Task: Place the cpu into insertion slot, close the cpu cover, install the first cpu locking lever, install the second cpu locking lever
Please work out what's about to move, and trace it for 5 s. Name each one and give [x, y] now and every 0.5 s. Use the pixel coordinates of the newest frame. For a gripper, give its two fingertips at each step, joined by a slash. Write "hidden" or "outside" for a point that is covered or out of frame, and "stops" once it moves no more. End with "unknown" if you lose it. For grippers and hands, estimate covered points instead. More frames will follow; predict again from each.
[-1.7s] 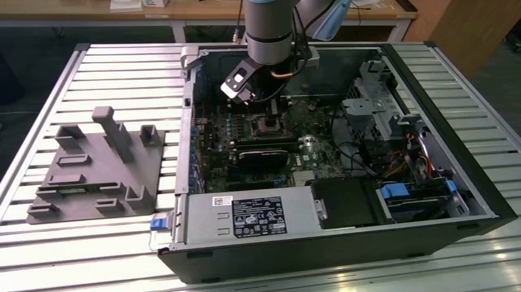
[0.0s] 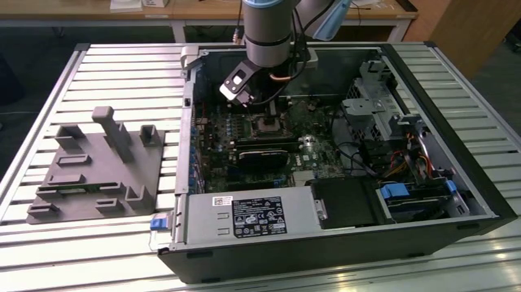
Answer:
gripper: [270, 126]/[270, 126] [270, 126]/[270, 126] [270, 126]/[270, 126] [270, 123]/[270, 123] [271, 119]/[271, 119] [271, 116]/[271, 116] stops

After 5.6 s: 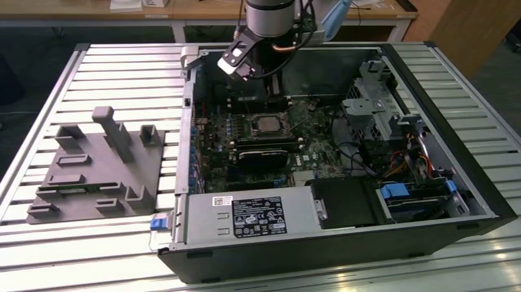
gripper: [272, 111]/[272, 111] [273, 109]/[273, 108] [273, 108]/[273, 108] [273, 108]/[273, 108] [273, 108]/[273, 108] [276, 108]/[276, 108] [280, 107]/[280, 107] [285, 106]/[285, 106] [291, 105]/[291, 105] [297, 104]/[297, 104] [302, 103]/[302, 102]

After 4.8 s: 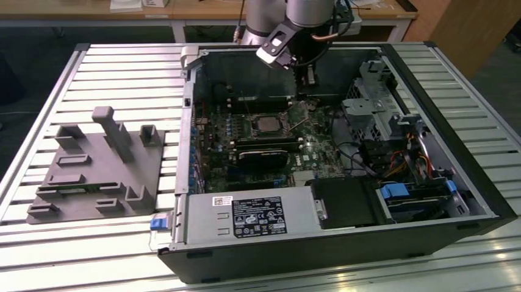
gripper: [300, 103]/[300, 103] [306, 102]/[306, 102] [310, 102]/[310, 102] [312, 104]/[312, 104] [313, 106]/[313, 106] [313, 110]/[313, 109] [314, 111]/[314, 111] [315, 112]/[315, 112] [315, 112]/[315, 112] [312, 113]/[312, 113] [307, 114]/[307, 114]

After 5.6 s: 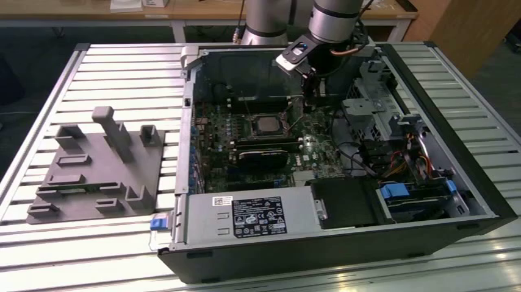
metal cpu cover frame: [293, 114] [290, 113] [287, 112] [281, 114] [269, 122] stops
gripper: [304, 115]/[304, 115] [303, 115]/[303, 115] [297, 115]/[297, 115] [289, 115]/[289, 115] [281, 115]/[281, 114] [274, 115]/[274, 114] [273, 116]/[273, 116] [274, 119]/[273, 119] stops

